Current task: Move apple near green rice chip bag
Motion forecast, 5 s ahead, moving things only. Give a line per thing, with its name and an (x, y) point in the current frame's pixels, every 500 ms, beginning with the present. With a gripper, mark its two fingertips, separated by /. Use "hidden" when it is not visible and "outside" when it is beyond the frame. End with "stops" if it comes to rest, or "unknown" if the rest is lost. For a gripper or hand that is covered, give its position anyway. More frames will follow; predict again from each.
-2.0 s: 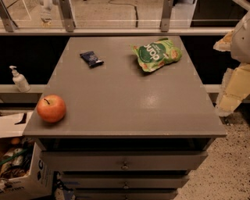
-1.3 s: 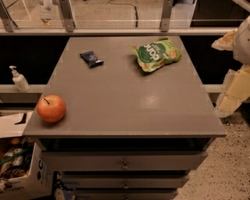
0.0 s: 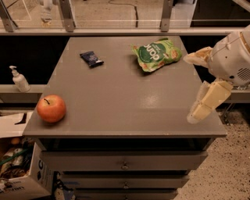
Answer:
robot gripper: (185, 59)/(191, 120) (177, 64)/(179, 127) (159, 68)/(154, 135) (136, 71)/(125, 137) (122, 73)/(109, 138) (118, 77)/(103, 140) (107, 81)/(89, 140) (94, 83)/(74, 137) (81, 82)/(58, 131) (68, 81)/(41, 129) (57, 90)/(35, 127)

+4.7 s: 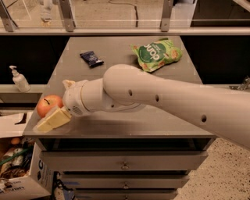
red apple: (51, 109) (49, 111) (56, 108) (67, 103) (89, 95) (109, 87) (116, 80) (126, 73) (142, 70) (150, 69) (153, 69)
robot gripper: (64, 82)/(36, 130) (54, 94)/(35, 125) (59, 95)/(43, 120) (70, 90)/(55, 114) (92, 84)/(78, 106) (112, 77)/(98, 98) (120, 70)/(106, 90) (130, 64)/(116, 84) (146, 61)/(132, 79) (154, 61)/(140, 78) (156, 61)/(142, 76)

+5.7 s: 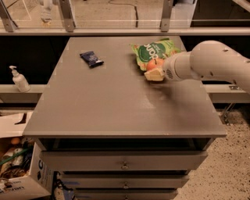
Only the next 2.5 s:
robot gripper: (160, 61)/(145, 74) (160, 61)/(145, 74) (164, 58)/(142, 79) (168, 54)/(138, 84) (182, 52)/(149, 82) (196, 50)/(159, 80)

